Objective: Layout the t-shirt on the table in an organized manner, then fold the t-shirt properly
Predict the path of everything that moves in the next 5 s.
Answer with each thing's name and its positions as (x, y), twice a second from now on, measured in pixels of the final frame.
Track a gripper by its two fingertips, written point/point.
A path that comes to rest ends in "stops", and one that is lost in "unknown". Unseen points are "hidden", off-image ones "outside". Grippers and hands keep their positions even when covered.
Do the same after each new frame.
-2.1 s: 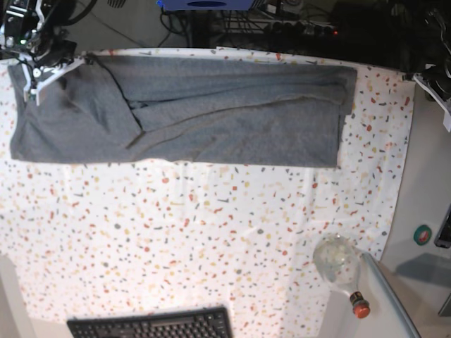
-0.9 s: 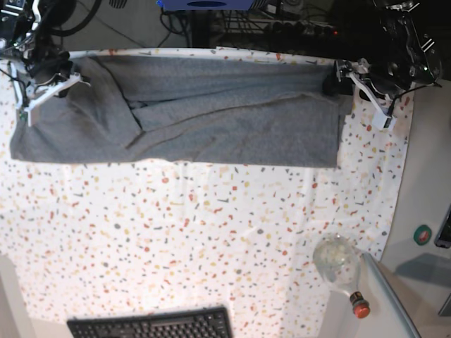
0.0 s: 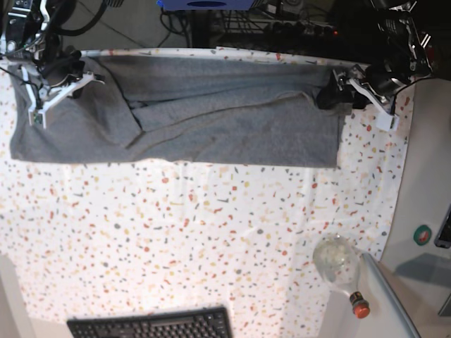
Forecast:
grey t-shirt: (179, 111) (191, 113) (221, 118) (197, 116) (181, 115) (180, 115) stops
robot's left gripper: (352, 104)/(324, 106) (337, 102)/(336, 102) (388, 127)/(387, 127) (260, 130)/(259, 128) (225, 119)/(223, 118) (213, 108)/(212, 107) (217, 102)/(215, 100) (188, 108)/(172, 91) (366, 149)/(366, 149) (434, 87)/(433, 87) (431, 88)/(431, 88)
robot's right gripper: (75, 99)/(75, 99) (74, 99)/(74, 99) (74, 100)/(74, 100) (73, 105)/(73, 105) (73, 105)/(73, 105) (73, 105)/(73, 105) (73, 105)/(73, 105) (73, 105)/(73, 105) (166, 125)/(166, 125) (259, 121)/(224, 137) (236, 143)/(210, 152)

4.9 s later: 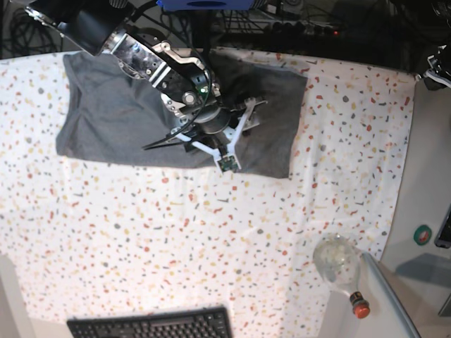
robot's left gripper: (431, 88)/(430, 88) (431, 88)/(431, 88) (431, 88)/(431, 88) (431, 88)/(431, 88) (425, 93)/(425, 93) (370, 107)/(370, 107) (269, 121)/(269, 121) (274, 115)/(274, 115) (274, 106)/(274, 106) (333, 124)/(333, 124) (381, 123)/(381, 123)
robot's right gripper: (245, 138)/(217, 148) (217, 150)/(216, 151) (201, 161)/(201, 161) (164, 180)/(164, 180) (175, 181)/(163, 182) (176, 135)/(176, 135) (167, 172)/(166, 172) (168, 166)/(167, 166) (172, 178)/(172, 178) (126, 182)/(125, 182) (69, 144)/(57, 134)

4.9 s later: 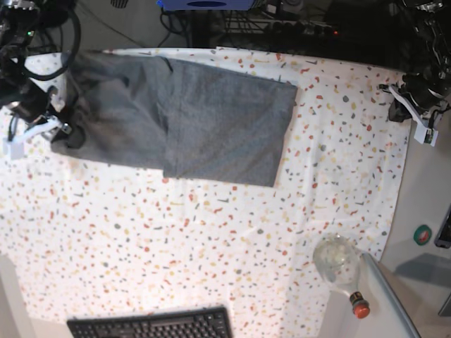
grey t-shirt: (173, 118) (173, 118) (173, 118) (169, 118) (167, 118) (174, 120) (184, 121) (200, 122) (215, 124) (220, 124) (222, 123)
robot's left gripper: (392, 120)/(392, 120) (353, 130)/(352, 129) (304, 126)/(304, 126) (278, 105)/(277, 105) (272, 99)/(272, 99) (272, 100)/(272, 100) (274, 106)/(274, 106) (275, 109)/(275, 109) (276, 109)/(276, 109) (282, 109)/(282, 109) (283, 108)/(282, 108)
robot's right gripper: (78, 151)/(68, 143) (71, 120)/(54, 108) (108, 122)/(89, 113) (94, 122)/(85, 117) (95, 125)/(86, 119) (89, 127)/(88, 127) (120, 141)/(119, 141) (170, 144)/(169, 144) (214, 146)/(213, 146) (216, 142)/(215, 142) (238, 143)/(207, 135)

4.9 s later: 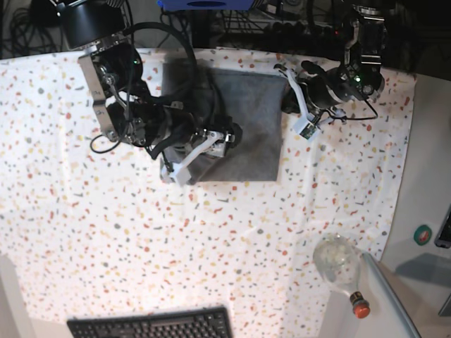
robot's left gripper: (283, 109)/(282, 109) (285, 105)/(284, 105) (290, 105)/(290, 105) (293, 101)/(293, 101) (347, 97)/(347, 97) (388, 92)/(388, 92) (387, 93)/(386, 93) (386, 93)/(386, 93) (386, 89)/(386, 89) stops
robot's right gripper: (233, 145)/(204, 136) (250, 139)/(228, 136) (264, 139)/(237, 137) (277, 148)/(250, 147) (310, 160)/(282, 164) (198, 154)/(198, 154) (215, 142)/(215, 142) (243, 168)/(243, 168) (231, 173)/(231, 173) (236, 183)/(236, 183) (230, 179)/(230, 179)

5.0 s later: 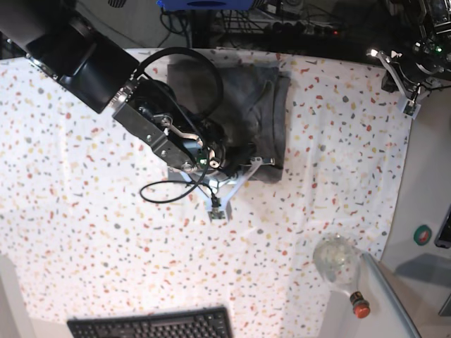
robot's left gripper: (386, 89)/(386, 89) (387, 89)/(387, 89) (407, 76)/(407, 76) (419, 88)/(419, 88) (398, 94)/(398, 94) (288, 92)/(288, 92) (246, 85)/(246, 85) (289, 95)/(289, 95) (324, 126)/(324, 126) (310, 121)/(273, 106) (293, 129)/(258, 119)
robot's right gripper: (233, 182)/(233, 182) (250, 181)/(250, 181) (244, 152)/(244, 152) (243, 110)/(243, 110) (250, 97)/(250, 97) (137, 167)/(137, 167) (106, 154)/(106, 154) (110, 150)/(110, 150) (111, 149)/(111, 149) (107, 140)/(107, 140) (107, 139)/(107, 139)

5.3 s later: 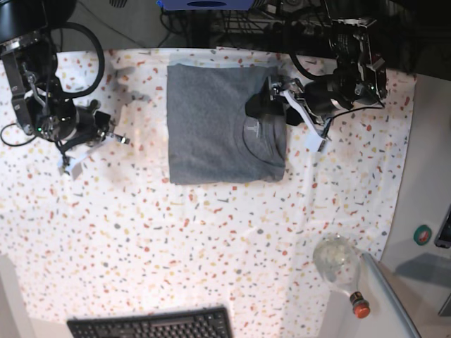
grey t-shirt: (227, 124) (233, 125) (231, 131) (202, 129) (178, 127) stops
robot's left gripper: (284, 121)/(251, 114) (276, 118)/(273, 118) (269, 149)/(266, 145) (204, 173)/(204, 168) (188, 164)/(188, 159) (187, 166)/(188, 160) (170, 202)/(170, 166) (294, 103)/(293, 103) (277, 2)/(276, 2) outside outside
robot's right gripper: (107, 139)/(107, 139) (106, 139)/(106, 139) (100, 142)/(100, 142) (53, 129)/(53, 129) (52, 123)/(51, 123) (51, 123)/(51, 123) (52, 124)/(52, 124) (19, 80)/(19, 80) outside outside (106, 3)/(106, 3)

